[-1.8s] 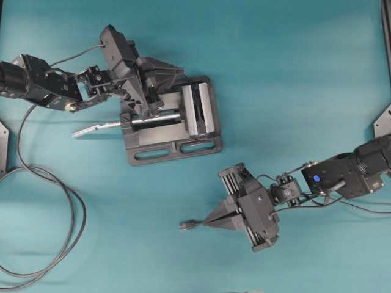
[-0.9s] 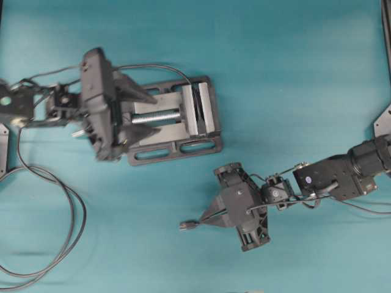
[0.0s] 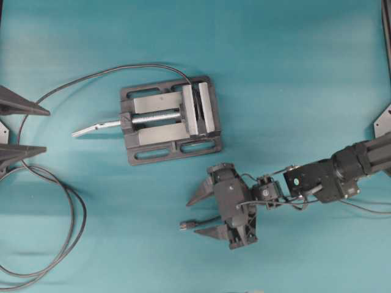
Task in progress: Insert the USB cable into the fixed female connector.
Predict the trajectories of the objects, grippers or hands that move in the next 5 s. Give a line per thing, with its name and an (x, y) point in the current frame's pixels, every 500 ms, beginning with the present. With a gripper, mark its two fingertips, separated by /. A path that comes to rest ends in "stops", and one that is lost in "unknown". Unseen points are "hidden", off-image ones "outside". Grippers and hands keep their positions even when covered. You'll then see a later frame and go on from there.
black USB cable plug: (189, 225) (189, 225) (189, 225) (189, 225) (189, 227) (191, 230) (191, 231) (191, 232) (191, 232) (190, 226) (190, 204)
robot's left gripper: (49, 109)/(44, 154) (54, 113)/(50, 155) (54, 107)/(53, 148) stops
robot's right gripper: (195, 236)/(186, 203) (194, 236)/(185, 204) (196, 241)/(190, 211) (198, 251)/(192, 222) (198, 248)/(194, 228) (206, 250)/(202, 232) (204, 250)/(200, 233) (203, 247)/(200, 237) (200, 243)/(199, 232) (193, 230)/(193, 219) (192, 208)/(196, 198)

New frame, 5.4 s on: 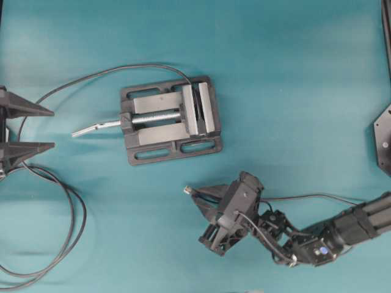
black USB cable plug: (192, 192) (197, 182) (203, 171) (204, 163) (205, 158) (205, 153) (206, 145) (205, 142) stops
robot's right gripper: (193, 195)/(199, 186) (204, 176)/(213, 170) (204, 171)/(214, 167) (204, 167)/(214, 164) (202, 160)/(212, 157) (204, 156)/(214, 153) (204, 148)/(215, 146) (204, 144)/(215, 143) (202, 143)/(213, 142) (202, 142)/(212, 140) (199, 140)/(210, 138)

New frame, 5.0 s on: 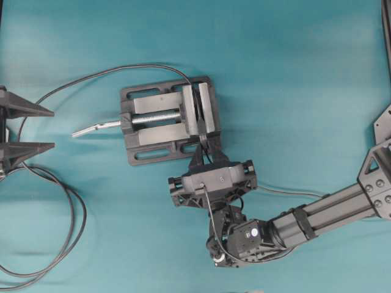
robot's right gripper: (199, 140)/(210, 138) (198, 133)/(209, 131) (198, 131)/(209, 129) (198, 130)/(208, 128) (198, 130)/(209, 128) (192, 130)/(214, 125) (190, 130)/(213, 126) (186, 134)/(209, 129) (183, 154)/(207, 147) (187, 158)/(209, 148) (196, 153)/(215, 138)

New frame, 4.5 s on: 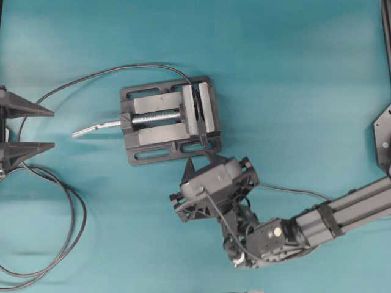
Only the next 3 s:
robot's right gripper: (187, 158)/(209, 148) (196, 153)/(215, 138) (223, 154)/(238, 134) (272, 138)/(281, 115) (322, 111)/(327, 84) (324, 86)/(333, 61) (323, 92)/(332, 68)

